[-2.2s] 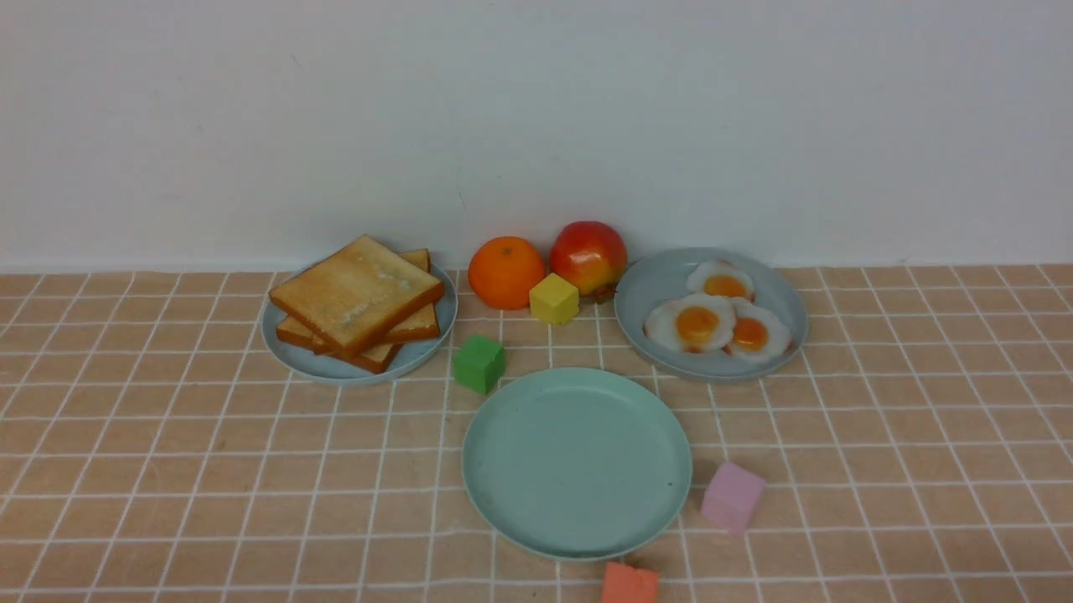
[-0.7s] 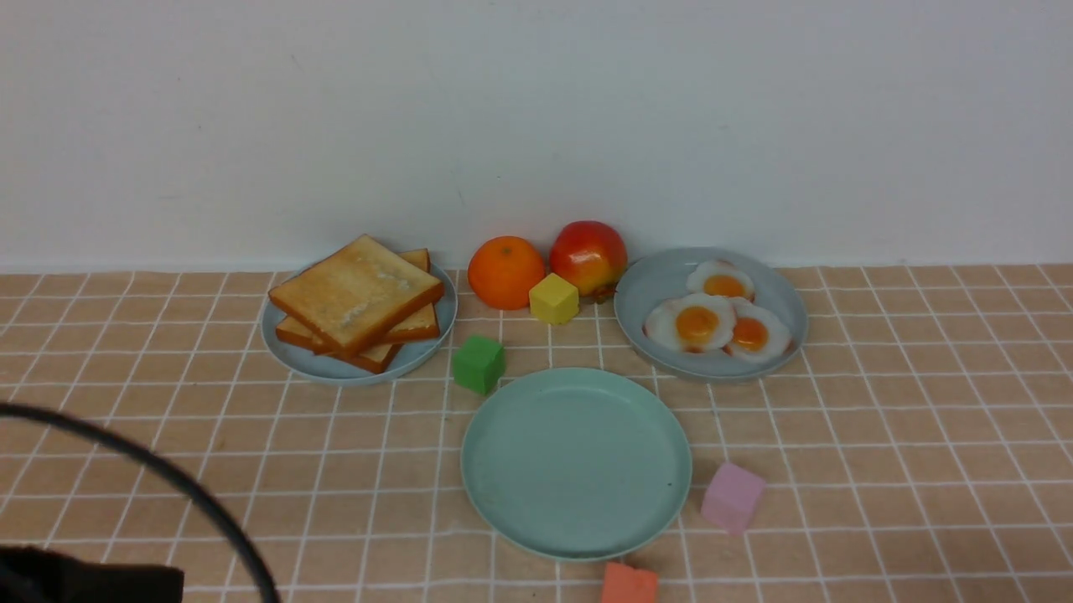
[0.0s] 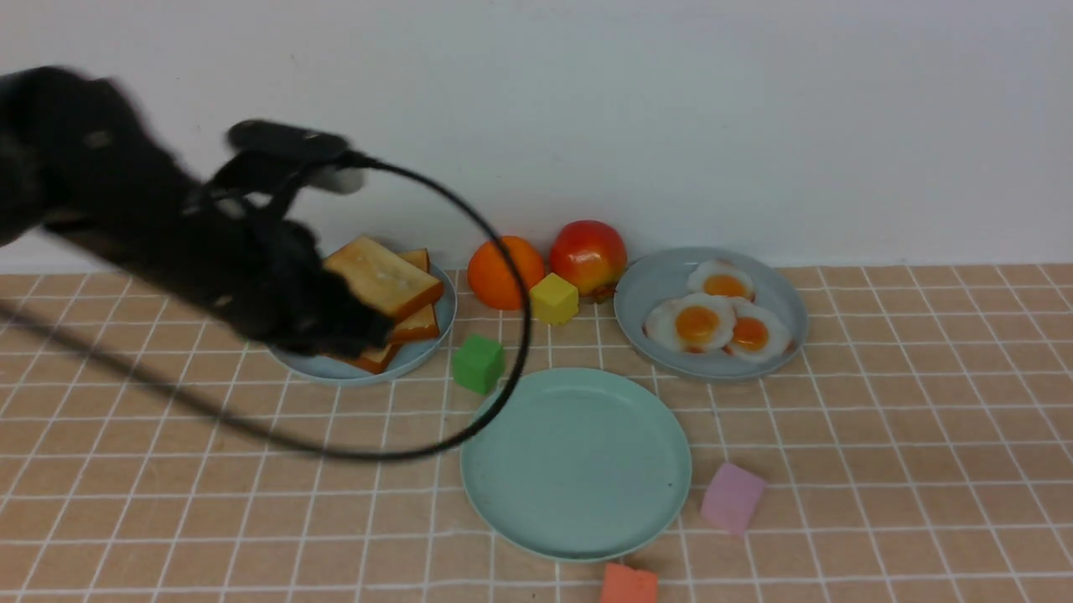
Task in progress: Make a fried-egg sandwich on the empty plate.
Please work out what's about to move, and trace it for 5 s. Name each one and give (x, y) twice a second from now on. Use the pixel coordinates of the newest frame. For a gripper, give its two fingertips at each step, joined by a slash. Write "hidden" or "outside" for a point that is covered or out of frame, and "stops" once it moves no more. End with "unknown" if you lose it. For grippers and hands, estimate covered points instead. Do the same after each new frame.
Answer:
toast slice: (357, 295) (357, 295) (350, 295) (416, 331) (550, 421) (577, 465) stops
robot's left gripper: (353, 340)/(353, 340) (373, 276)/(401, 293) (380, 297)/(407, 317) (402, 251)/(409, 255) (618, 443)/(624, 451) (614, 448)/(642, 486) (551, 194)/(555, 196) (164, 432)/(164, 432) (153, 480)/(153, 480) (154, 481)/(154, 481) (160, 493)/(160, 493)
robot's right gripper: outside outside outside outside outside outside (960, 469)/(1002, 461) (779, 350)/(813, 353) (729, 291)/(758, 297) (713, 303)/(741, 309) (707, 303)/(732, 310)

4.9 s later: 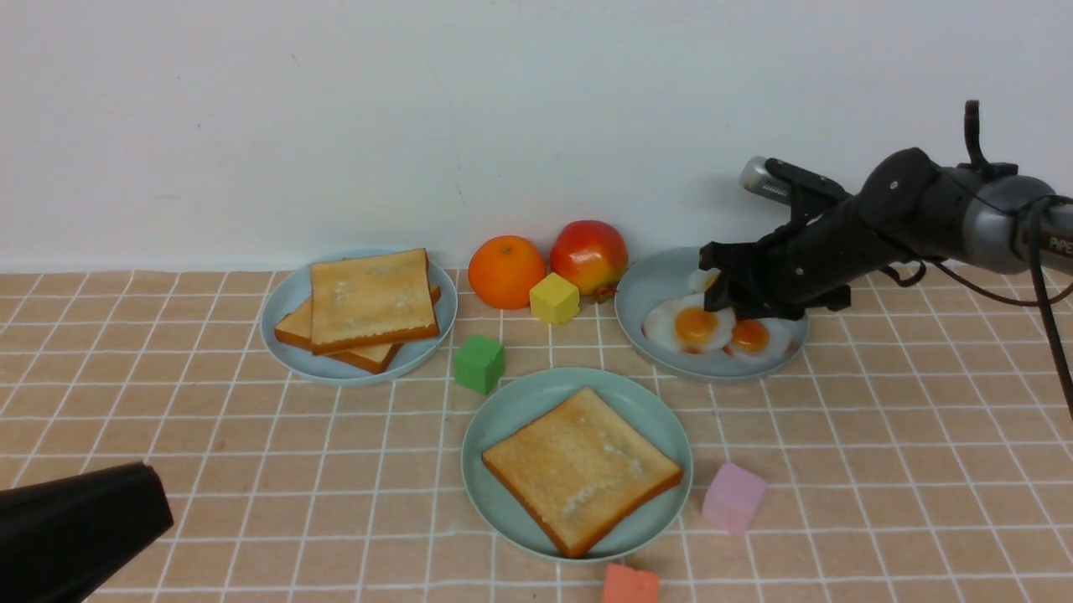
toast slice: (372, 301) (372, 301) (372, 301) (372, 301) (372, 301) (372, 301) (372, 301) (372, 301) (374, 298) (375, 293) (433, 326)
fried egg: (689, 325) (681, 330) (682, 270) (630, 370) (577, 471) stops
robot's left gripper: (159, 492)/(159, 492) (162, 525)/(162, 526) (128, 523)/(130, 525) (115, 524)/(118, 527) (111, 544)/(116, 549) (329, 529)/(329, 529) (404, 337)/(404, 337) (347, 301)/(359, 320) (354, 302)/(373, 340) (361, 315)/(374, 343) (388, 280)/(395, 289)
robot's right gripper: (706, 303)/(733, 311) (711, 311)/(723, 315) (706, 234)/(714, 236) (590, 404)/(598, 405) (605, 423)/(626, 424) (740, 328)/(777, 324) (970, 443)/(971, 443) (1047, 469)/(1049, 468) (1046, 471)/(1049, 469) (1043, 472)/(1048, 469) (1060, 471)/(1068, 468)

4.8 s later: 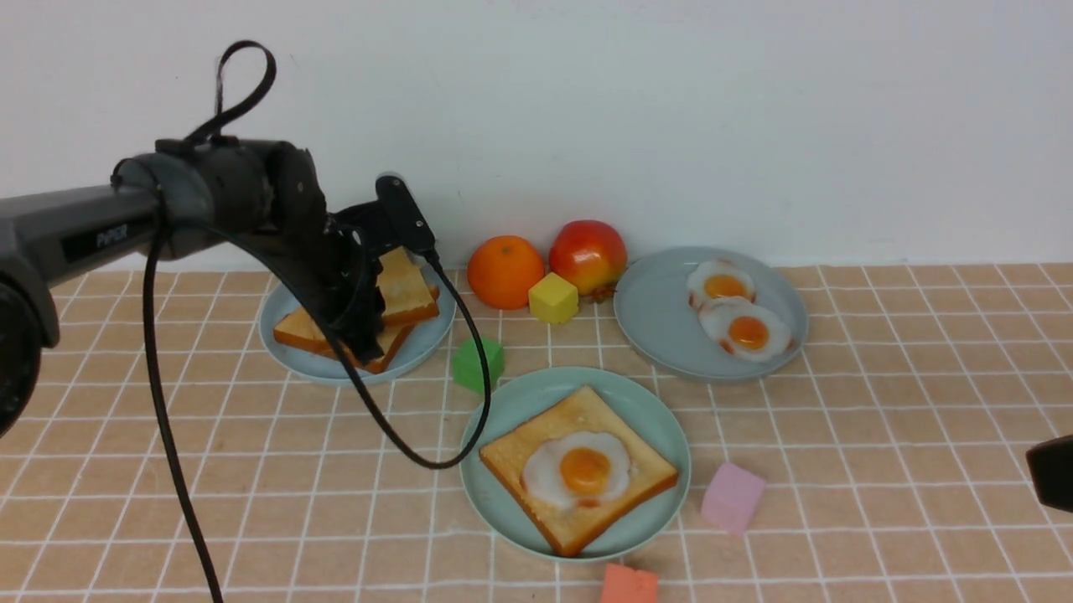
toast slice: (374, 290) (521, 379) (567, 432) (577, 446) stops
robot's left gripper: (370, 317)/(375, 329) (516, 345)/(525, 355) (588, 453)/(596, 464) (605, 479)/(612, 489) (603, 472)/(632, 505) (586, 280)/(586, 280) (357, 528)/(357, 528) (310, 558)/(310, 558) (317, 591)/(317, 591) outside outside
robot's right gripper: (1038, 473)/(1045, 470) outside outside outside outside outside outside outside outside outside outside

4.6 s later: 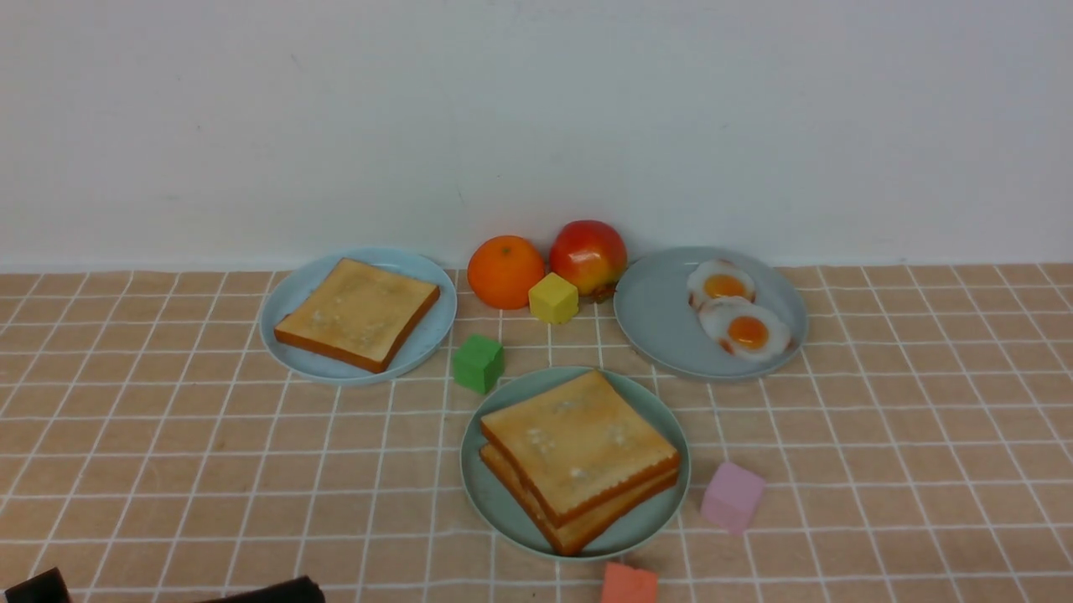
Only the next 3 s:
robot's left gripper: outside outside outside (291, 571)/(296, 577) outside outside outside

